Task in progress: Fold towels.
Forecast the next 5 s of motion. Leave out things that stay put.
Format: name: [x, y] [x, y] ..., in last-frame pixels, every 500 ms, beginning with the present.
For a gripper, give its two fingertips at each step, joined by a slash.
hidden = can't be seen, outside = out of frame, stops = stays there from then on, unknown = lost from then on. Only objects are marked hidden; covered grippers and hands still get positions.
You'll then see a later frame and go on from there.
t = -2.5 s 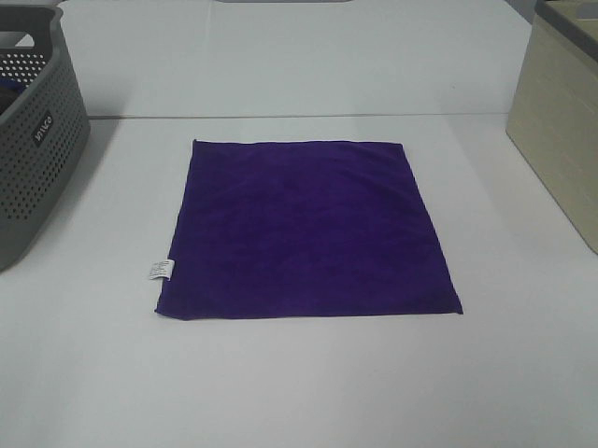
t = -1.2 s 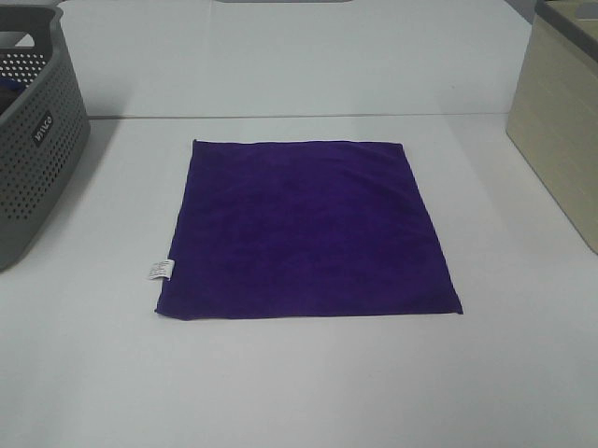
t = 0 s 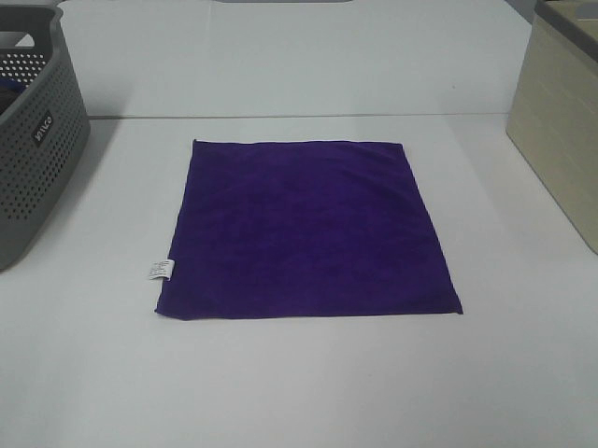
left gripper: outside outside outside outside [81, 242]/[10, 263] [145, 257]/[78, 277] [170, 268]/[107, 287] [173, 269]/[112, 289] [184, 270]/[124, 290] [249, 278]/[191, 296] [230, 301]/[223, 307]
right gripper: outside outside outside outside [489, 261]/[573, 265] [457, 258]/[521, 274] [441, 263]/[499, 283] [437, 260]/[494, 281] [430, 261]/[486, 282] [391, 272]/[442, 287] [406, 287]/[413, 295]

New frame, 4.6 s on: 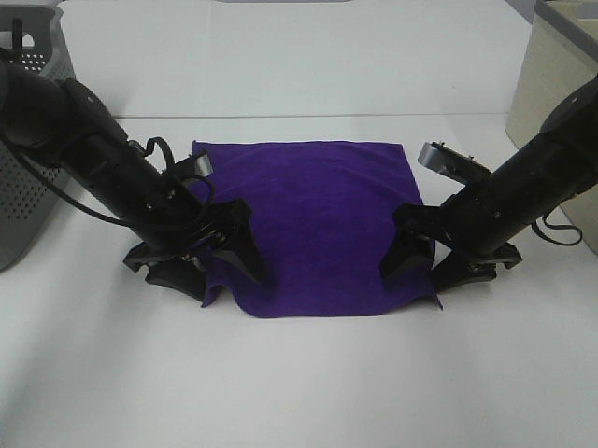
purple towel: [311, 231] [309, 228] [311, 225] [314, 206] [311, 178] [309, 173] [308, 178] stops
left gripper: [262, 279]/[205, 297] [230, 301]/[223, 307] [227, 289]/[220, 296] [227, 231]/[220, 236] [249, 146]/[242, 152] [253, 139]/[246, 144] [248, 152]/[237, 156] [239, 162]/[220, 164] [214, 155]/[178, 160] [190, 149]/[136, 155] [204, 166]/[155, 180]
right gripper: [383, 274]/[433, 287] [406, 289]/[413, 296] [407, 286]/[413, 293] [411, 240]/[418, 246] [410, 151]/[416, 155] [402, 139]/[409, 144] [393, 149]/[403, 156] [384, 155]/[404, 162] [400, 140]/[437, 144] [416, 125]/[471, 126] [429, 97]/[491, 101]

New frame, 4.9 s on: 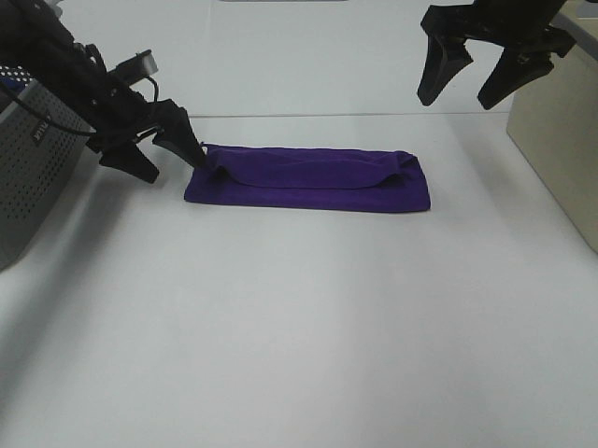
purple towel: [307, 179] [307, 179] [308, 179] [312, 179] [315, 179] [280, 179] [313, 180] [327, 181] [337, 182] [343, 183] [343, 183]
left gripper: [203, 165]/[154, 180] [208, 167]/[157, 180] [213, 167]/[167, 182] [224, 172]/[196, 182] [234, 177]/[226, 182] [205, 152]/[199, 157] [293, 140]/[287, 145] [347, 145]/[323, 150] [393, 153]/[350, 158] [362, 132]/[307, 135] [243, 79]/[182, 77]
right gripper: [424, 103]/[485, 106] [440, 87]/[504, 91] [445, 89]/[508, 91] [439, 81]/[503, 87] [433, 74]/[497, 83] [448, 22]/[516, 34] outside outside outside outside outside

